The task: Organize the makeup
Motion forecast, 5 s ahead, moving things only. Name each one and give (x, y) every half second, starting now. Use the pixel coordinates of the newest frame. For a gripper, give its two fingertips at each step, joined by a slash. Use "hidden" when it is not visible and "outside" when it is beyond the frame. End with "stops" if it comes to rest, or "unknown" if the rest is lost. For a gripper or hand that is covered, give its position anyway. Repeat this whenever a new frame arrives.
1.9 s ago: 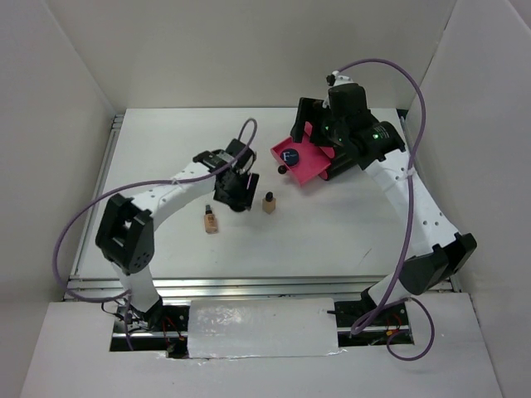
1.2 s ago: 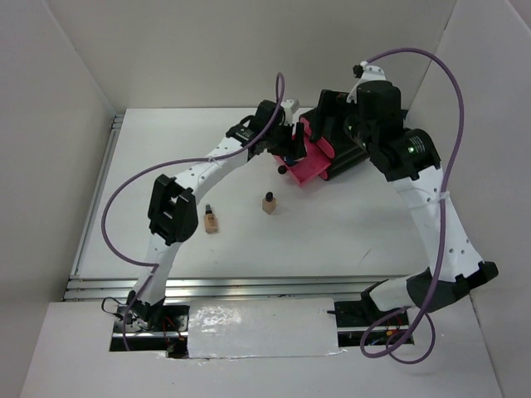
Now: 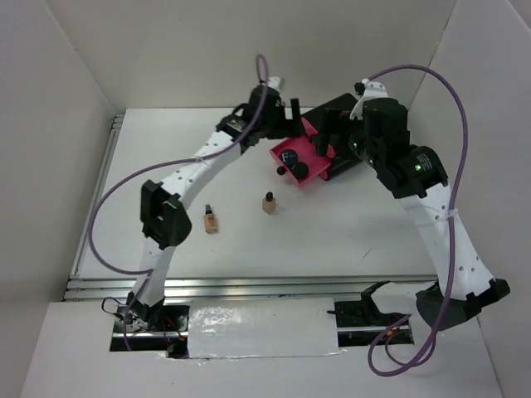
round black compact: (300, 170) (300, 170) (302, 168) (312, 162) hidden hidden hidden hidden hidden hidden hidden
round navy compact with white letter: (290, 157) (290, 157) (290, 155) (300, 149) hidden hidden hidden hidden hidden hidden hidden
pink drawer with black knob: (304, 158) (304, 158) (305, 156) (320, 146) (331, 138) stops
pink drawer with black knob: (331, 151) (331, 151) (331, 151) (331, 151) (331, 151) (331, 151) (331, 151) (330, 151) (326, 153) (309, 159) (302, 161)
robot's left gripper: (275, 130)/(302, 128) (256, 172)/(259, 170) (279, 181)/(285, 176) (296, 166)/(302, 159) (302, 164)/(311, 153) (303, 165)/(311, 152) (307, 165)/(312, 154) (312, 162)/(315, 154) (305, 164)/(308, 157) (278, 166)/(280, 158) (256, 156)/(264, 139)
robot's right gripper: (314, 138)/(347, 138) (306, 137)/(338, 139) (309, 136)/(341, 138) (309, 140)/(341, 141) (306, 147)/(337, 148) (305, 152)/(335, 153) (305, 152)/(335, 153) (304, 152)/(334, 153) (303, 152)/(333, 153) (294, 159)/(323, 158) (280, 185)/(305, 181)

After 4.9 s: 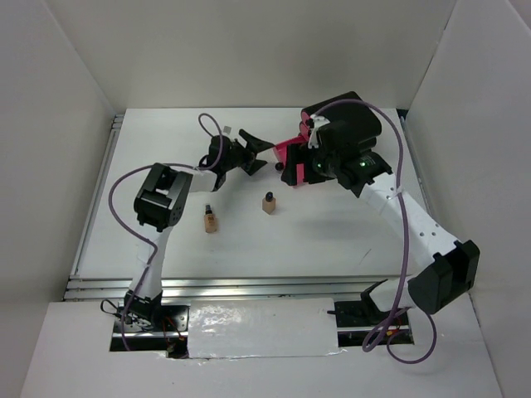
square beige foundation bottle: (269, 203) (269, 203) (269, 203) (269, 203) (271, 205) (270, 191) (273, 187) (275, 184) (275, 157) hidden hidden
robot's left gripper: (265, 161)/(272, 144) (233, 150)/(257, 141) (254, 180)/(279, 186) (260, 196)/(279, 202) (266, 200)/(277, 204) (268, 189)/(277, 188) (278, 190)/(284, 186) (274, 190)/(285, 181) (201, 154)/(223, 138) (178, 191)/(205, 180) (187, 202)/(213, 194)
robot's right gripper: (282, 177)/(308, 173) (282, 178)/(308, 177) (289, 170)/(316, 172) (290, 171)/(317, 173) (289, 172)/(316, 173) (278, 199)/(299, 187) (274, 200)/(293, 187) (274, 198)/(282, 191) (275, 171)/(284, 167) (293, 159)/(303, 156) (292, 163)/(301, 161)

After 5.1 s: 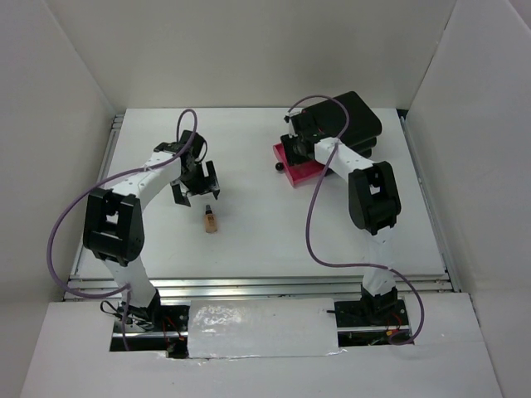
slim tan foundation bottle: (210, 220) (210, 220) (210, 220) (210, 220) (226, 207) (237, 182) (244, 181) (271, 168) hidden (305, 163) (305, 163)
robot's left gripper: (189, 205)/(215, 197) (192, 211)/(217, 204) (199, 219)/(219, 214) (204, 220)/(217, 217) (225, 206)/(236, 201) (240, 187)/(250, 179) (244, 187)/(254, 179) (201, 151)/(219, 132) (198, 166)/(217, 150) (199, 167)/(217, 153) (200, 171)/(218, 156)
robot's right gripper: (290, 162)/(302, 159) (286, 159)/(302, 155) (259, 151)/(278, 146) (257, 181)/(275, 176) (241, 214)/(261, 210) (232, 195)/(251, 193) (238, 193)/(248, 191) (278, 174)/(288, 172) (303, 161)/(314, 156) (304, 166)/(315, 161) (298, 162)/(314, 156)

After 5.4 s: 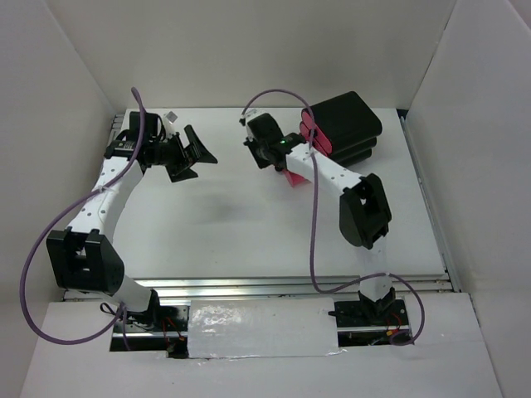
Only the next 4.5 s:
pink drawer with black knob: (302, 161) (304, 160) (319, 155) (329, 151) stops
robot's left gripper: (197, 175)/(216, 160) (191, 184)/(212, 169) (193, 188)/(214, 174) (194, 189)/(215, 175) (194, 189)/(215, 174) (170, 173)/(196, 160) (111, 165)/(144, 147) (101, 179)/(133, 158) (86, 172)/(119, 148) (77, 170)/(111, 145)
robot's right gripper: (263, 159)/(265, 159) (284, 176)/(286, 176) (306, 168)/(307, 167) (317, 163)/(318, 163) (317, 166)/(319, 164) (274, 140)/(304, 135) (352, 152)/(387, 159) (381, 177)/(414, 189) (384, 172)/(417, 184) (381, 166)/(414, 179)

